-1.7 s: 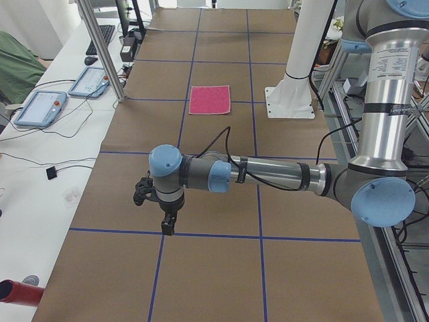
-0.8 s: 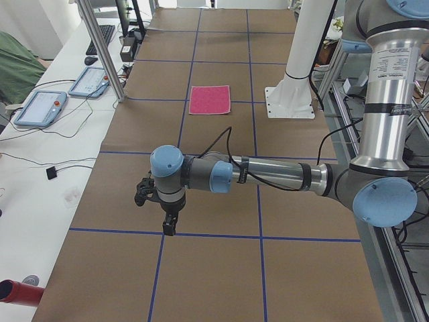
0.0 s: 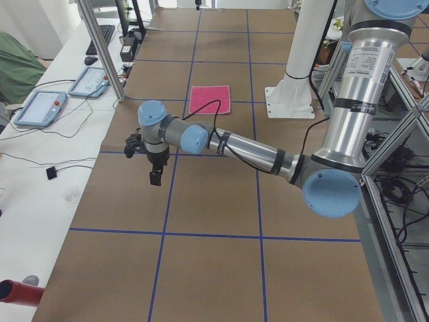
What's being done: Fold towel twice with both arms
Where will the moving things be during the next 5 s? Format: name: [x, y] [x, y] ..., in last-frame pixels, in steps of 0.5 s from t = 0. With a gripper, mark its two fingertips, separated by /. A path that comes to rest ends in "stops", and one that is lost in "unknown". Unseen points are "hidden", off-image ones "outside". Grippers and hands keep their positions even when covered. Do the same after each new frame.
robot's left gripper: [159, 185]/[165, 166] [180, 138]/[182, 122] [204, 113]/[201, 98] [224, 107]/[219, 94] [232, 111]/[227, 98] [234, 113]/[229, 102] [233, 112]/[230, 105] [232, 107]/[231, 104] [231, 105]/[230, 104] [229, 109]/[226, 102] [230, 112]/[225, 100]
robot's right gripper: [200, 10]/[202, 5] [194, 22]/[196, 17] [196, 35]/[196, 31] [197, 39]/[199, 35] stops

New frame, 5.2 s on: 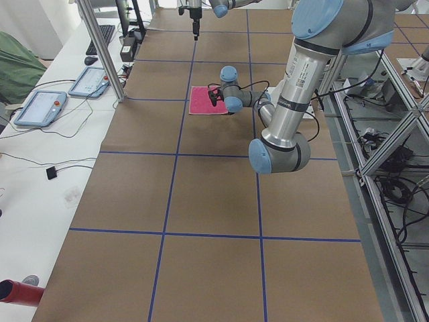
robot's left gripper: [231, 113]/[226, 101] [232, 113]/[227, 102] [232, 113]/[227, 103] [232, 113]/[228, 105] [230, 108]/[229, 106] [229, 106]/[229, 106] [224, 103]/[224, 103] [217, 104]/[217, 104] stops
robot's right gripper: [198, 40]/[199, 36] [198, 40]/[199, 36] [198, 40]/[199, 36] [198, 40]/[199, 36] [198, 40]/[199, 36] [198, 41]/[200, 37] [203, 50]/[205, 46] [207, 59]/[210, 55] [212, 67]/[217, 63] [219, 78]/[225, 73] [220, 81]/[229, 77]

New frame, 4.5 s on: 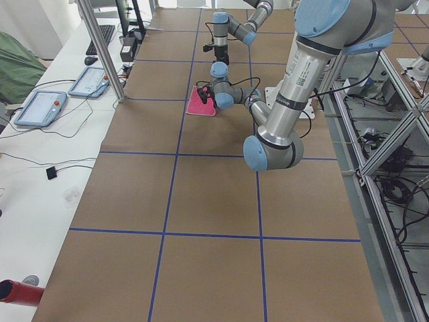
robot's left gripper: [216, 105]/[216, 105] [216, 105]/[216, 105] [217, 106]/[216, 105] [217, 106]/[217, 106] [217, 106]/[217, 106] [217, 106]/[217, 106] [216, 105]/[216, 105] [213, 104]/[213, 104] [209, 104]/[209, 104] [206, 104]/[206, 104] [200, 103]/[200, 103]
robot's right gripper: [219, 78]/[226, 73] [220, 82]/[229, 77] [222, 85]/[232, 81] [223, 87]/[233, 83] [222, 88]/[231, 85] [225, 87]/[226, 87] [224, 86]/[225, 86] [217, 82]/[217, 82] [208, 83]/[208, 83] [204, 84]/[204, 84] [201, 82]/[201, 82]

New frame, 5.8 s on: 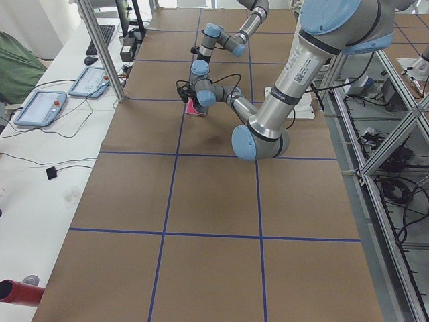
robot's left gripper: [196, 105]/[196, 105] [196, 106]/[195, 105] [198, 106]/[192, 97] [194, 104]/[187, 91] [187, 104]/[181, 91] [184, 106]/[178, 93] stops
robot's right gripper: [197, 83]/[197, 83] [197, 83]/[197, 83] [191, 81]/[201, 82] [192, 80]/[203, 80] [200, 80]/[210, 76] [207, 82]/[215, 77] [209, 85]/[216, 79] [208, 88]/[213, 83] [205, 87]/[211, 82] stops

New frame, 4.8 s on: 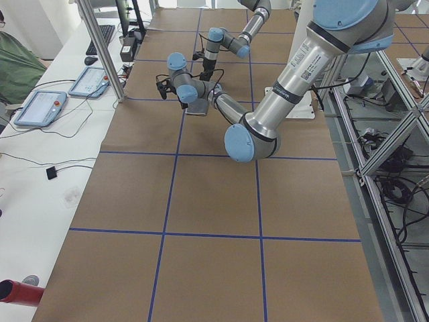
pink and grey towel: [198, 101] [198, 101] [198, 101] [199, 102] [202, 103] [207, 105] [211, 107] [213, 109] stops
robot's left gripper: [184, 108]/[178, 94] [185, 108]/[179, 94] [184, 107]/[178, 94] [184, 106]/[178, 93] [184, 106]/[178, 93] [184, 106]/[178, 93] [184, 108]/[178, 95] [184, 108]/[178, 95] [183, 108]/[177, 94] [189, 113]/[182, 99] [200, 114]/[193, 101]
robot's right gripper: [203, 87]/[208, 83] [203, 88]/[208, 84] [205, 88]/[208, 86] [207, 87]/[207, 87] [213, 86]/[213, 86] [225, 94]/[225, 94] [228, 105]/[228, 105] [227, 108]/[227, 107] [223, 106]/[228, 103] [210, 88]/[217, 85] [199, 74]/[205, 72]

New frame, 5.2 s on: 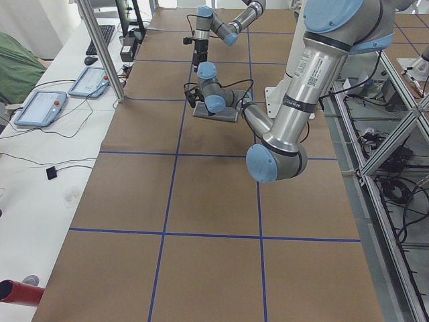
pink and grey towel: [216, 111] [216, 111] [216, 111] [216, 111] [216, 111] [216, 111] [216, 111] [215, 110] [213, 110] [210, 109] [207, 109]
robot's left gripper: [211, 114]/[204, 101] [229, 117]/[223, 105] [235, 120]/[230, 108] [235, 121]/[231, 110] [236, 123]/[231, 112] [236, 122]/[232, 114] [235, 121]/[233, 114] [235, 118]/[233, 114] [235, 110]/[235, 110] [227, 102]/[227, 101] [211, 99]/[211, 99]

